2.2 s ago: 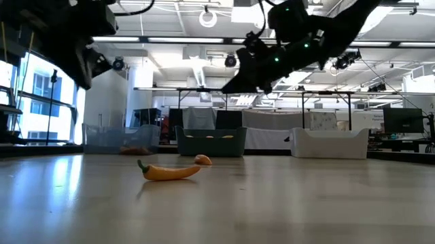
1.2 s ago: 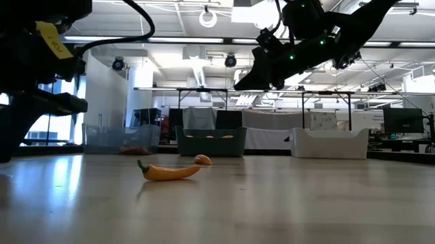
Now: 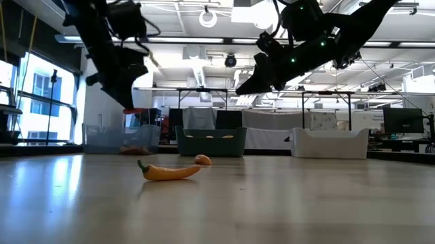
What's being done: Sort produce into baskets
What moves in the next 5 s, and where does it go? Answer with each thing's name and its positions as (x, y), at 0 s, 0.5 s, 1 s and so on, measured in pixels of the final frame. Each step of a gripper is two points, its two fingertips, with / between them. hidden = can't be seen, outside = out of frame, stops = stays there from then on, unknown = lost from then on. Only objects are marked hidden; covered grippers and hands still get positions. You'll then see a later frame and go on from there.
small orange pepper: (203, 160) (203, 160) (203, 160) (203, 160) (206, 160) (194, 145) (172, 120) (152, 103) (144, 115) (143, 131) (141, 149)
red chili pepper: (134, 110) (133, 126) (132, 142) (132, 148) stops
robot's left gripper: (131, 108)/(131, 108) (132, 128)/(132, 128) (138, 130)/(143, 130) (153, 98)/(157, 96) (146, 87)/(149, 85) (142, 79)/(143, 76) (140, 60)/(140, 57) (138, 51)/(138, 48) stops
robot's right gripper: (236, 93)/(236, 93) (237, 95)/(237, 95) (238, 100)/(238, 100) (215, 118)/(221, 122) (194, 151)/(201, 153) (198, 160)/(200, 160) (170, 101)/(170, 101) (147, 99)/(147, 99) (140, 112)/(140, 112) (142, 117)/(145, 118) (138, 111)/(140, 111)

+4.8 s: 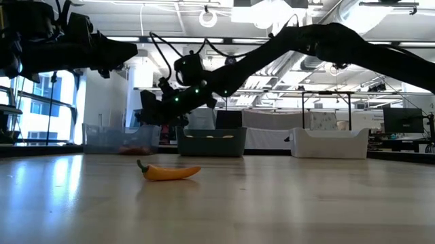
red chili pepper: hidden hidden hidden hidden hidden hidden hidden (184, 110) (153, 112) (152, 115) (135, 148)
robot's left gripper: (138, 51)/(138, 48) (138, 51)/(138, 48) (139, 57)/(139, 54) (140, 62)/(140, 62) (140, 65)/(140, 65) (140, 72)/(140, 72) stops
robot's right gripper: (138, 118)/(145, 121) (153, 114)/(153, 114) (222, 109)/(222, 109) (372, 118)/(373, 119) outside outside (288, 139)/(288, 139) (184, 108)/(184, 108) (151, 106)/(151, 106) (149, 108)/(149, 108) (147, 117)/(150, 118)

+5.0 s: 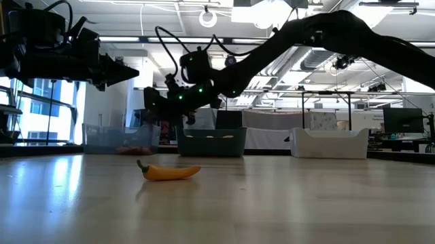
orange chili pepper with green stem: (169, 173) (169, 173) (169, 173) (169, 173) (169, 173) (169, 173) (171, 172) (168, 142) (159, 128) (147, 137) (136, 146)
robot's left gripper: (140, 73)/(140, 73) (141, 75)/(141, 75) (146, 81)/(146, 81) (144, 99)/(144, 99) (156, 116)/(154, 110) (161, 151)/(159, 149) (150, 169)/(148, 170) (156, 146)/(156, 146) (140, 106)/(140, 106) (121, 126)/(121, 126) (122, 128)/(126, 130)
robot's right gripper: (147, 117)/(150, 118) (147, 114)/(152, 115) (198, 109)/(198, 109) (228, 108)/(228, 108) stops

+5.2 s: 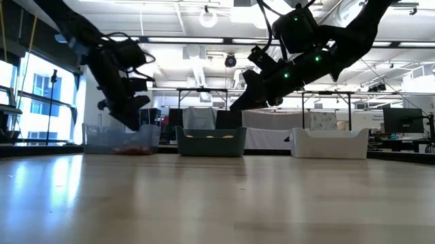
robot's left gripper: (135, 129)/(138, 129) (158, 98)/(158, 98) (148, 80)/(148, 80) (137, 69)/(137, 69) (125, 66)/(125, 66) (119, 64)/(119, 64) (119, 71)/(119, 71) stops
robot's right gripper: (230, 110)/(230, 110) (239, 89)/(239, 89) (251, 91)/(251, 91) (292, 79)/(292, 79) (321, 66)/(321, 66) (331, 74)/(331, 74) (329, 82)/(329, 82) stops

